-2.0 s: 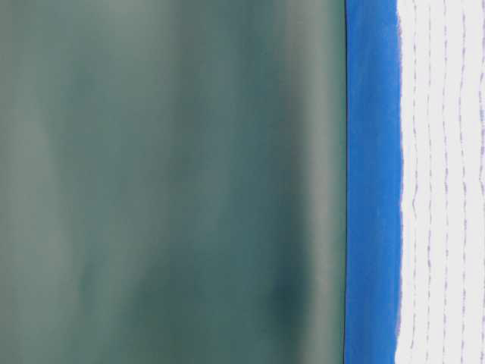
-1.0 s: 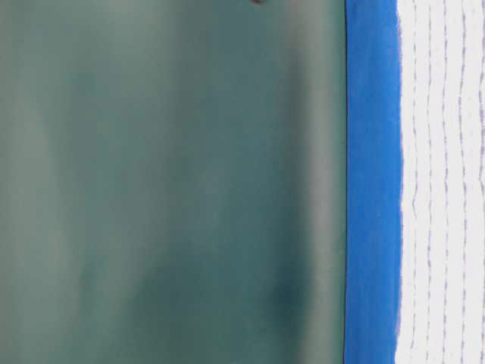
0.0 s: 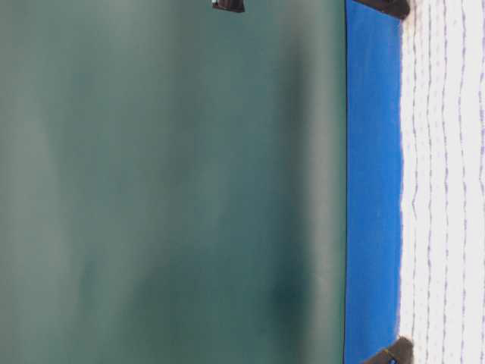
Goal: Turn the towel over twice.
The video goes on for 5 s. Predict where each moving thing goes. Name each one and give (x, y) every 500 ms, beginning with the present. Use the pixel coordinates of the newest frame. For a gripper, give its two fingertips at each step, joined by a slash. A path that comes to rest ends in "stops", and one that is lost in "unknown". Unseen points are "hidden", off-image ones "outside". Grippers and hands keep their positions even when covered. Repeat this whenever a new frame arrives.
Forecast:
white towel with blue stripes: (449, 182) (448, 182) (422, 182) (323, 189) (250, 188) (268, 184) (349, 182) (418, 188) (439, 191) stops
left gripper: (404, 339)/(412, 345) (393, 338)/(401, 344) (351, 349)/(356, 353) (212, 347)/(219, 351) (121, 345)/(129, 348) (128, 343)/(136, 347) outside outside outside outside outside
right gripper: (403, 18)/(409, 11) (399, 18)/(405, 12) (337, 30)/(341, 25) (216, 30)/(221, 25) (133, 26)/(138, 21) (133, 19)/(139, 13) outside outside outside outside outside

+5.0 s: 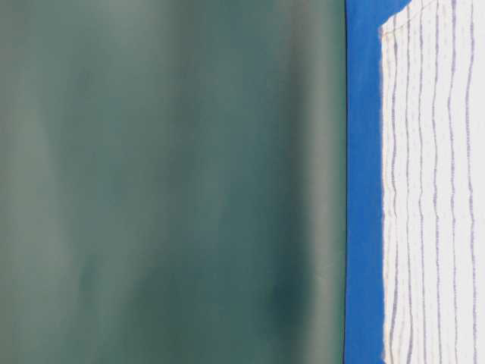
white towel with blue stripes: (441, 191) (441, 191) (441, 191) (441, 191) (441, 191) (441, 191) (441, 191) (439, 190) (387, 184) (314, 180) (267, 181)
left gripper: outside outside outside outside outside (392, 340)/(400, 347) (390, 340)/(398, 347) (381, 342)/(389, 349) (294, 324)/(301, 329) (196, 313)/(203, 318) (148, 323)/(155, 326)
right gripper: outside outside outside outside outside (383, 44)/(389, 38) (384, 43)/(389, 36) (379, 40)/(384, 34) (289, 37)/(294, 31) (194, 31)/(199, 26) (143, 26)/(147, 20)

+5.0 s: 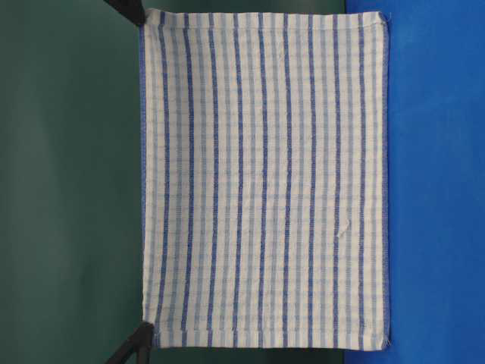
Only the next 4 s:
white towel with blue stripes: (265, 181) (277, 179) (386, 180) (436, 186) (445, 187) stops
left gripper: (146, 323)/(153, 326) (162, 319)/(170, 324) outside outside outside outside outside outside outside
right gripper: (141, 26)/(145, 20) (164, 14)/(169, 8) outside outside outside outside outside outside outside

